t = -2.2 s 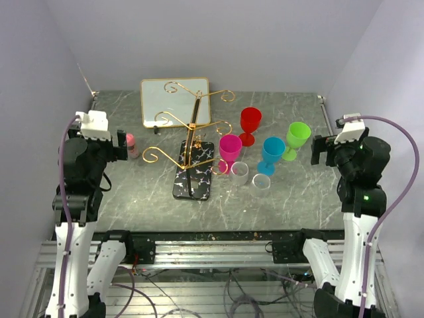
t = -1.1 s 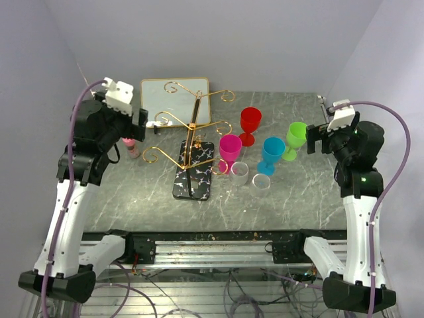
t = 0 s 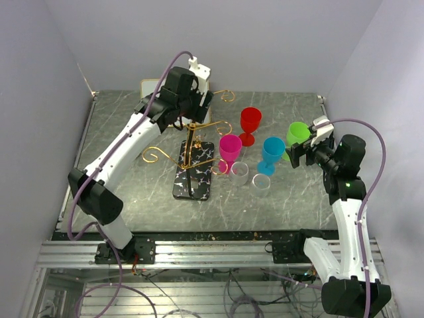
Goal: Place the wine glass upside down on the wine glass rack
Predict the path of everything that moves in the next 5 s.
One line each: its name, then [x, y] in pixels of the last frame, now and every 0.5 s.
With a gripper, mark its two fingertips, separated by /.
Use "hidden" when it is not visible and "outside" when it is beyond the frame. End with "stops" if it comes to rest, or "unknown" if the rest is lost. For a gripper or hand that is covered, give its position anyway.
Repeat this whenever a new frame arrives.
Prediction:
gold wine glass rack with black base: [191, 150] [191, 150] [191, 150] [188, 149] [185, 149] [183, 149] stops
robot's left gripper: [187, 103]/[206, 113] [190, 108]/[202, 112] [194, 111]/[201, 113] [188, 110]/[195, 111] [184, 109]/[190, 110] [180, 109]/[185, 110] [174, 108]/[180, 109] [176, 106]/[181, 107] [174, 104]/[179, 106] [178, 105]/[184, 107] [179, 105]/[192, 108]
robot's right gripper: [286, 148]/[309, 136] [286, 149]/[309, 136] [285, 149]/[308, 136] [285, 150]/[308, 137] [285, 150]/[308, 137] [285, 150]/[308, 137] [285, 150]/[307, 138] [285, 151]/[307, 138] [284, 151]/[306, 138] [282, 149]/[304, 136] [279, 144]/[300, 130]

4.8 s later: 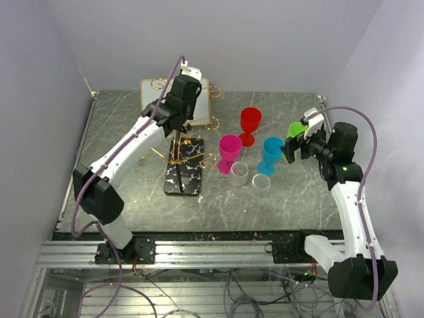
blue wine glass: [272, 154] [272, 154] [272, 154] [271, 154] [274, 143] [277, 111] [267, 92] [251, 92] [235, 93] [229, 93] [217, 90]
robot's left gripper: [180, 106]/[188, 108] [176, 102]/[196, 108] [162, 93]/[187, 104] [153, 93]/[179, 103] [153, 90]/[178, 101] [168, 93]/[190, 107] [177, 95]/[197, 107] [189, 98]/[206, 103] [200, 102]/[206, 103] [201, 101]/[204, 102] [202, 103]/[202, 103]
robot's right gripper: [280, 146]/[301, 133] [276, 145]/[294, 132] [276, 143]/[287, 135] [278, 143]/[281, 141] [280, 133]/[281, 133] [290, 101]/[291, 100] [267, 73]/[268, 72] [247, 73]/[248, 73] [243, 80]/[243, 79] stops

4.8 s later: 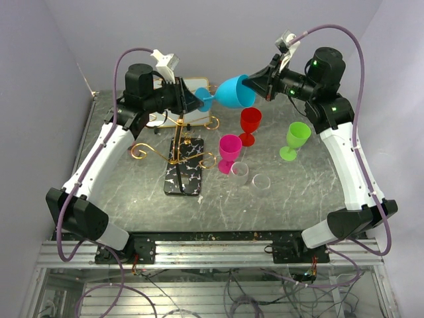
blue wine glass: [229, 93] [201, 86] [173, 79] [142, 75] [131, 83] [130, 94] [145, 101] [160, 100] [171, 100] [167, 100] [165, 99]
robot's left gripper: [201, 104]/[203, 104] [199, 102]/[199, 102] [166, 89]/[166, 89] [96, 76]/[96, 76] [74, 74]/[74, 74] [111, 77]/[111, 77] [139, 85]/[139, 85] [162, 88]/[162, 88] [164, 80]/[164, 80] [159, 78]/[159, 78] [156, 78]/[156, 78]
robot's right gripper: [243, 81]/[243, 80] [241, 85]/[244, 80] [252, 90]/[270, 69] [277, 104]/[301, 91] [278, 130]/[299, 114] [271, 141]/[289, 125] stops

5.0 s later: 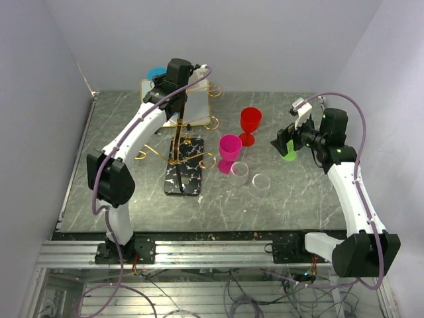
robot's left gripper: [156, 78]/[156, 78] [154, 80]/[154, 80] [152, 83]/[152, 83] [150, 85]/[150, 85] [154, 88]/[154, 88] [156, 89]/[157, 92] [155, 88]/[158, 98] [150, 82]/[163, 101] [142, 91]/[163, 110] [135, 94]/[157, 113] [139, 98]/[160, 117]
robot's right gripper: [271, 142]/[289, 127] [271, 142]/[289, 127] [271, 142]/[289, 127] [271, 142]/[289, 127] [271, 142]/[288, 128] [270, 143]/[288, 129] [270, 143]/[288, 129] [269, 137]/[288, 124] [259, 111]/[274, 104] [256, 115]/[265, 112] [259, 115]/[260, 115]

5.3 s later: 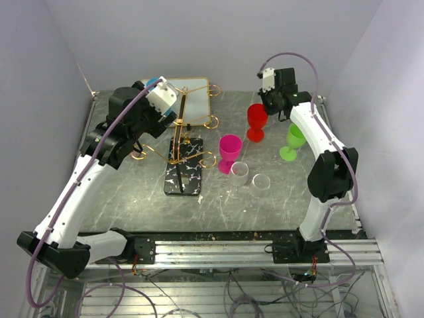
red wine glass: [257, 121] [274, 85] [277, 71] [260, 69] [254, 71] [252, 74] [252, 75] [239, 71] [227, 76] [228, 96] [225, 109]
robot's left gripper: [140, 98]/[162, 117] [140, 93]/[164, 109] [158, 76]/[181, 89] [200, 74]/[219, 83] [218, 80]/[226, 82] [222, 81]/[225, 82] [224, 82]/[224, 82] [206, 72]/[206, 72] [192, 65]/[192, 65] [206, 77]/[206, 77] [212, 92]/[212, 92]
robot's right gripper: [265, 109]/[266, 109] [286, 73]/[287, 72] [295, 59]/[296, 59] [276, 54]/[277, 53] [268, 59]/[269, 59] [268, 61]/[269, 60] [269, 63]/[271, 61] [267, 73]/[283, 58] [293, 82]/[315, 73] [295, 109]/[314, 103] [292, 117]/[311, 109]

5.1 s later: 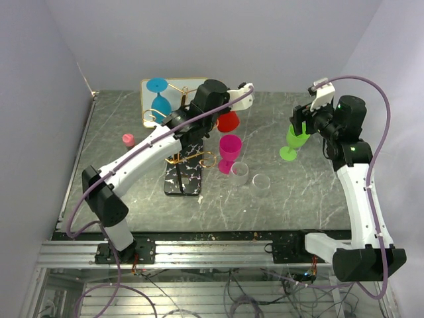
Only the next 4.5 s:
red wine glass: [223, 111] [217, 110] [208, 107] [210, 103] [213, 101] [217, 100] [221, 99] [222, 104] [221, 109] [219, 110]
robot's left gripper: [212, 94]/[212, 94] [210, 94]/[210, 94] [202, 91]/[202, 91] [204, 88]/[204, 88] [205, 84]/[205, 84] [208, 82]/[208, 82] [216, 84]/[216, 84] [220, 93]/[220, 93] [218, 92]/[218, 92] [216, 95]/[216, 95]

